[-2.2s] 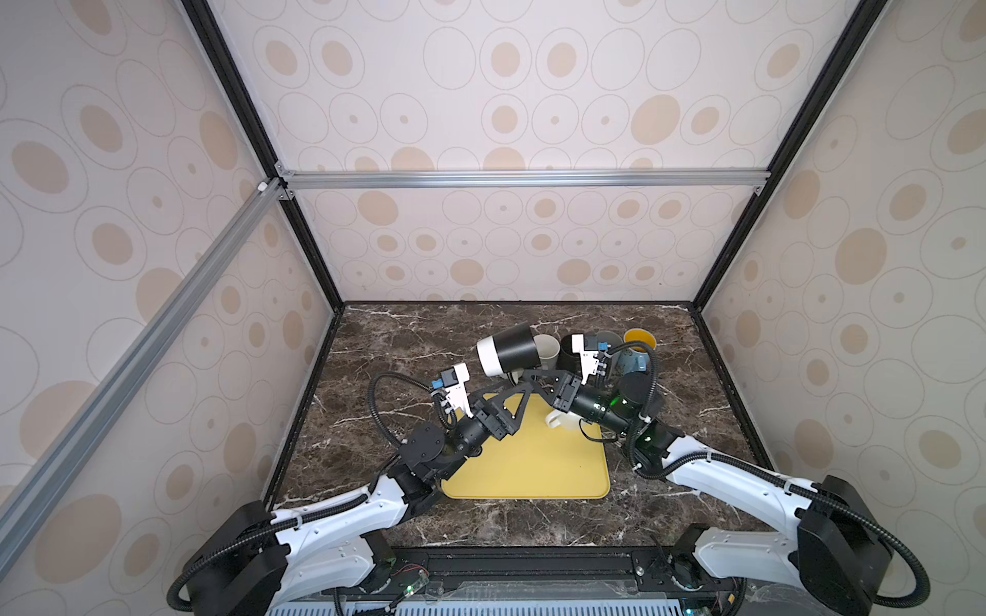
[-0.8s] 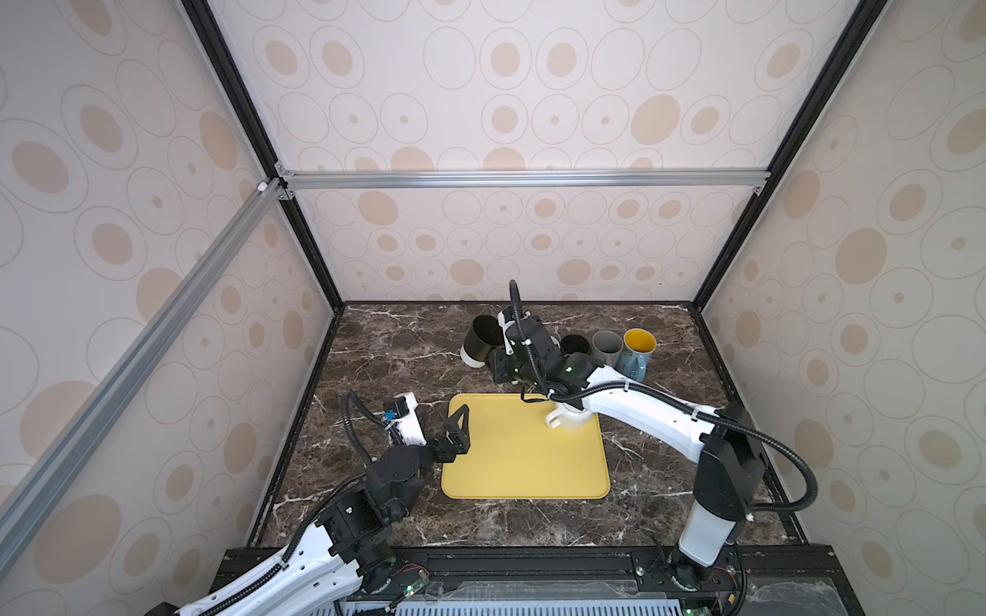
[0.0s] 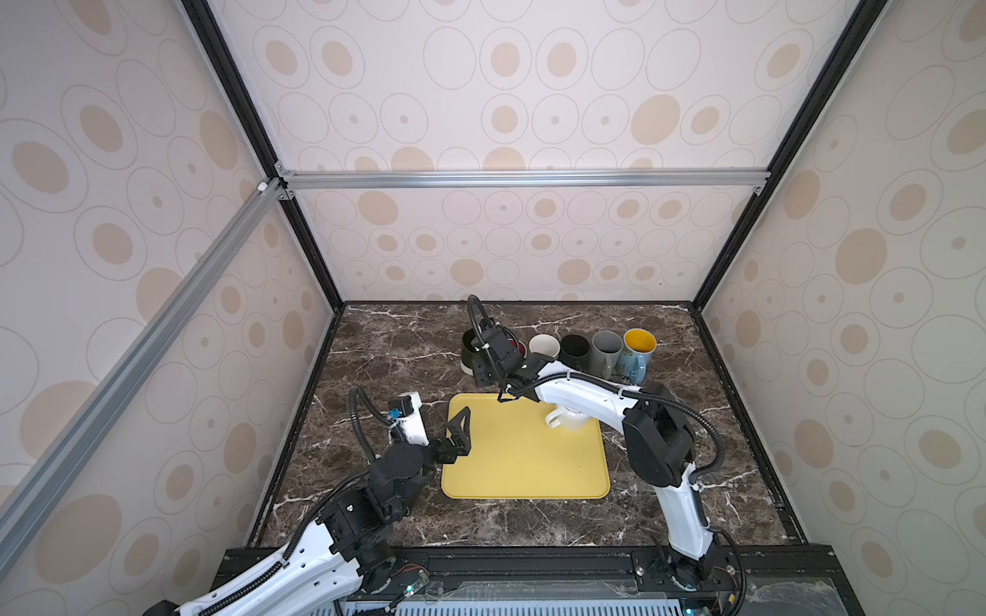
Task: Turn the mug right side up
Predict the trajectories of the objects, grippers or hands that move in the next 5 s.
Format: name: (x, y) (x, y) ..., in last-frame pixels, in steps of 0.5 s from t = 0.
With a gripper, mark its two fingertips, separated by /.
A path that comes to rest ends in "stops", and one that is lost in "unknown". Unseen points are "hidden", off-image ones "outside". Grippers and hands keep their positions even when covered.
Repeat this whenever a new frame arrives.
robot's left gripper: (431, 414)/(468, 411) (433, 414)/(470, 412) (433, 414)/(470, 412) (433, 414)/(470, 412) (433, 414)/(469, 412) (445, 418)/(483, 419) (469, 421)/(506, 428) (491, 425)/(525, 438) (533, 420)/(556, 435) (547, 422)/(564, 434) (550, 420)/(565, 431)
robot's right gripper: (481, 364)/(486, 363) (481, 366)/(485, 365) (482, 367)/(486, 366) (482, 369)/(488, 367) (476, 366)/(487, 363) (488, 355)/(501, 352) (516, 388)/(529, 382) (551, 418)/(564, 413) (597, 425)/(611, 423) (606, 430)/(619, 429) (610, 429)/(623, 428)

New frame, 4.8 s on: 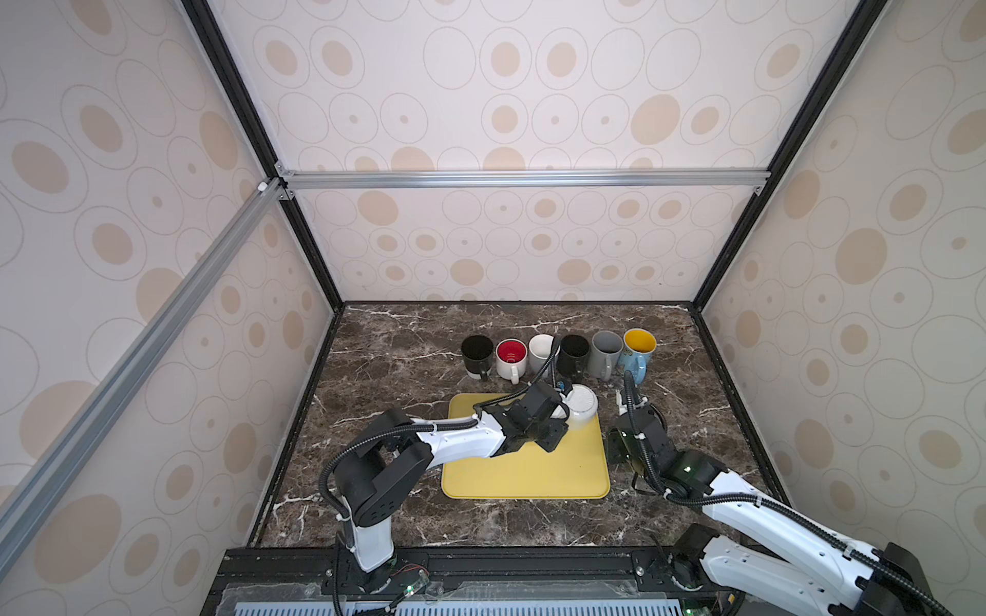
robot's left gripper: (551, 420)/(567, 431) (553, 415)/(567, 425) (554, 411)/(567, 420) (556, 413)/(567, 421) (557, 415)/(566, 421) (558, 415)/(565, 420) (557, 415)/(564, 420) (557, 414)/(564, 418) (558, 414)/(562, 416) (554, 415)/(558, 417) (552, 407)/(557, 410)

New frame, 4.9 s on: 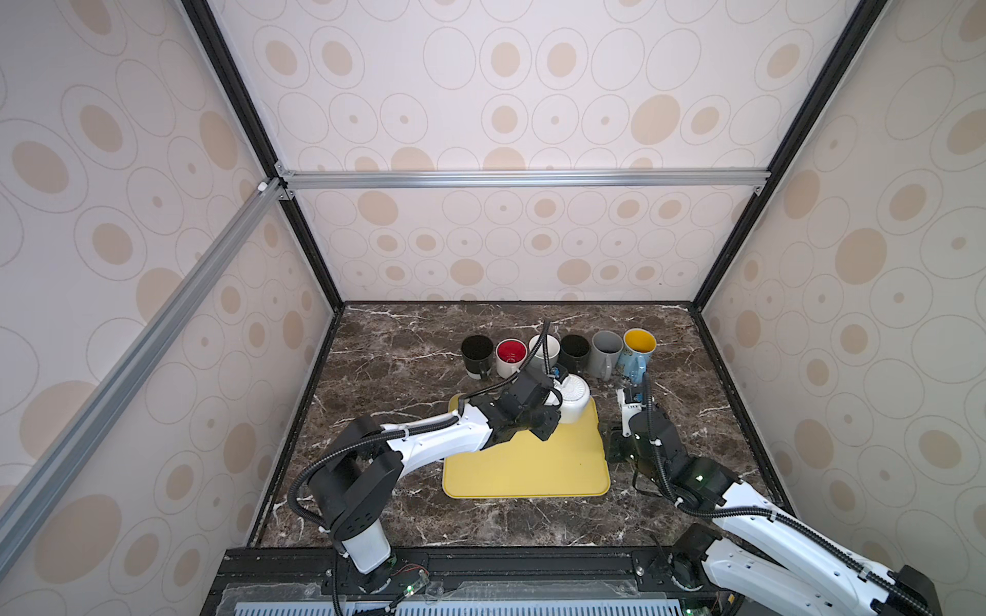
wide white mug: (570, 397) (562, 367) (547, 350) (545, 342) (544, 340) (545, 340) (542, 339) (533, 340) (515, 337) (487, 337) (470, 344)
robot's left gripper: (553, 410)/(557, 412) (550, 388)/(554, 390) (537, 377)/(540, 379) (540, 370)/(541, 371) (541, 370)/(542, 371) (542, 371)/(543, 372) (541, 370)/(541, 371) (533, 371)/(539, 377) (453, 380)/(487, 377) (407, 403)/(448, 391) (419, 410)/(458, 401)
robot's right gripper: (600, 425)/(612, 424) (591, 421)/(601, 418) (584, 406)/(590, 401) (570, 390)/(573, 385) (561, 378)/(563, 374) (551, 369)/(552, 366) (545, 367)/(545, 366) (540, 368)/(540, 367) (524, 361)/(526, 361) (495, 356)/(500, 355) (477, 360)/(482, 359)

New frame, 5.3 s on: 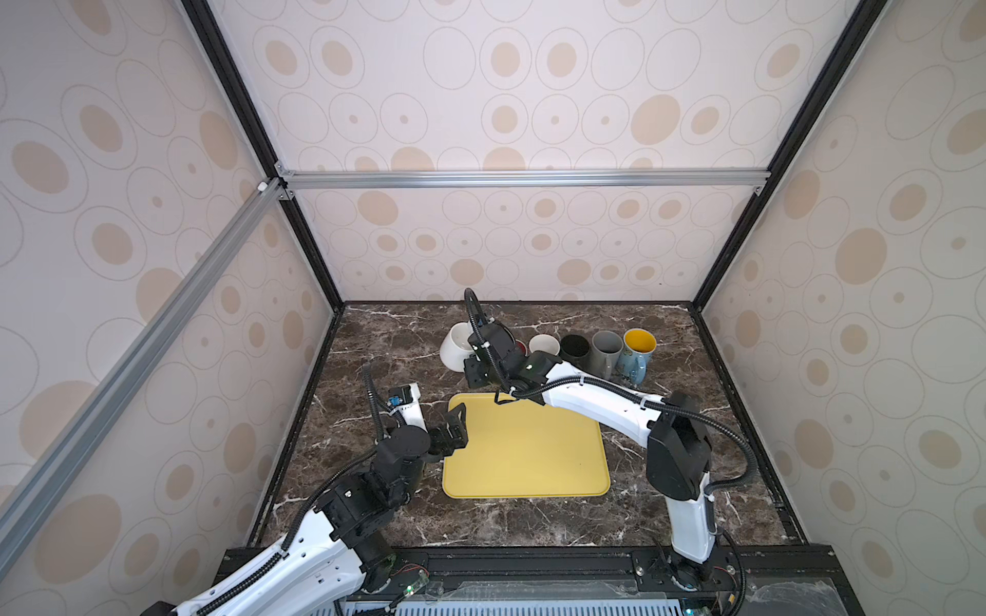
wide white mug: (461, 348) (446, 355) stops
robot's left gripper: (424, 414)/(462, 406) (423, 416)/(460, 409) (423, 419)/(459, 413) (423, 420)/(459, 413) (421, 421)/(457, 415) (420, 421)/(457, 415) (419, 422)/(456, 416) (417, 423)/(455, 417) (418, 418)/(458, 412) (403, 407)/(446, 401) (336, 417)/(376, 399)
robot's right gripper: (470, 363)/(474, 362) (452, 365)/(456, 364) (447, 368)/(452, 367) (446, 367)/(450, 365) (449, 375)/(453, 373) (451, 375)/(455, 373) (445, 373)/(455, 370) (444, 369)/(456, 364) (470, 355)/(487, 349) (561, 371)/(602, 363) (590, 391)/(631, 385)

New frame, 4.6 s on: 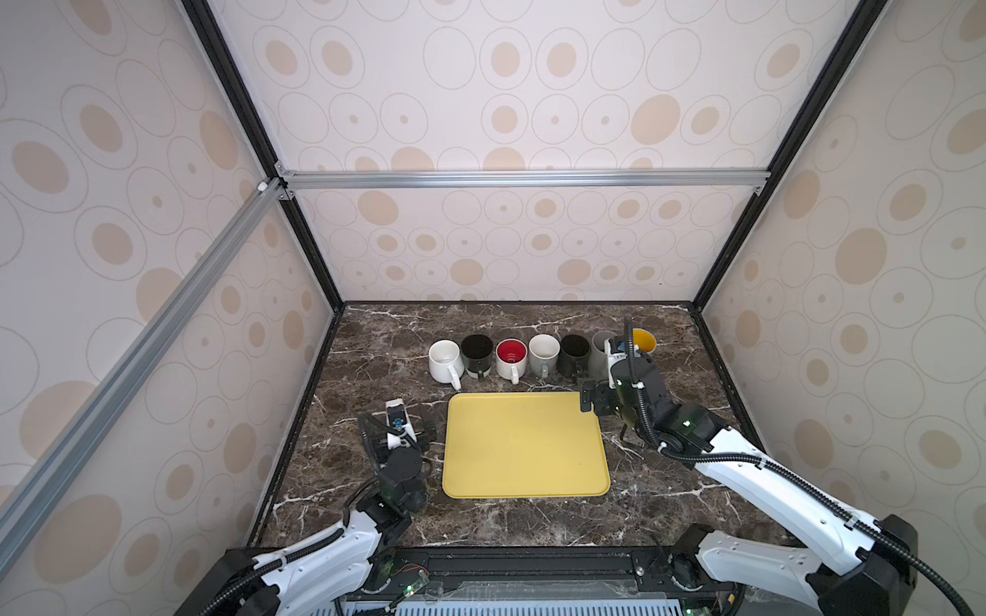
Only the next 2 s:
robot's left gripper: (375, 413)/(418, 402) (343, 412)/(382, 397) (360, 392)/(400, 384) (362, 388)/(402, 381) (370, 383)/(409, 378)
robot's right gripper: (580, 381)/(621, 375) (590, 388)/(631, 380) (627, 389)/(666, 388) stops

